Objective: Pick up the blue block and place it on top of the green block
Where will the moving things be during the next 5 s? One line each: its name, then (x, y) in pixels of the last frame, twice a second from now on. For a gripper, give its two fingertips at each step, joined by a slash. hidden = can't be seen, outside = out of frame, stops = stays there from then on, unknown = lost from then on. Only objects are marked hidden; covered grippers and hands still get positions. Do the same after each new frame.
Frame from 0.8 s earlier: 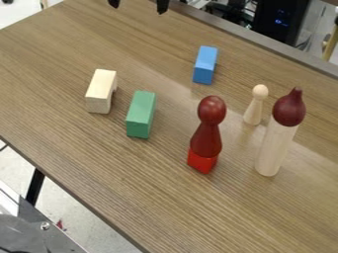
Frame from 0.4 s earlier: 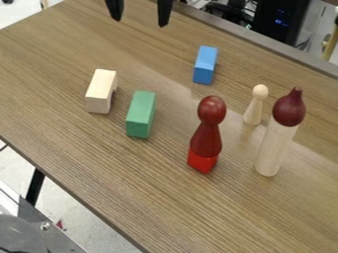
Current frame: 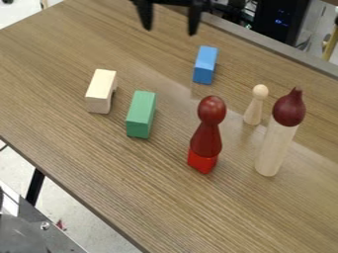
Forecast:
blue rectangular block: (205, 64) (205, 64) (205, 64) (204, 62) (200, 57) (199, 54) (193, 52) (170, 50) (137, 66) (126, 78) (135, 84)
black robot gripper: (148, 29)/(192, 34) (162, 37)/(203, 42) (175, 44)/(213, 49) (182, 51)/(217, 57) (181, 62)/(215, 67) (182, 68)/(212, 72) (178, 66)/(205, 69) (154, 65)/(182, 66) (120, 82)/(151, 86) (109, 93)/(139, 99) (117, 98)/(148, 105)

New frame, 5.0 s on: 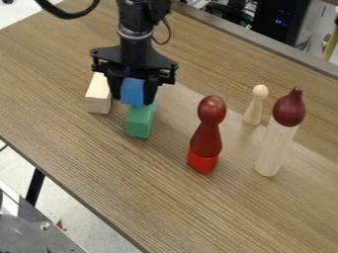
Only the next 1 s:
blue rectangular block: (135, 84) (136, 87) (136, 91)
black robot gripper: (117, 98)/(148, 105) (118, 102)/(149, 108) (119, 105)/(150, 111)

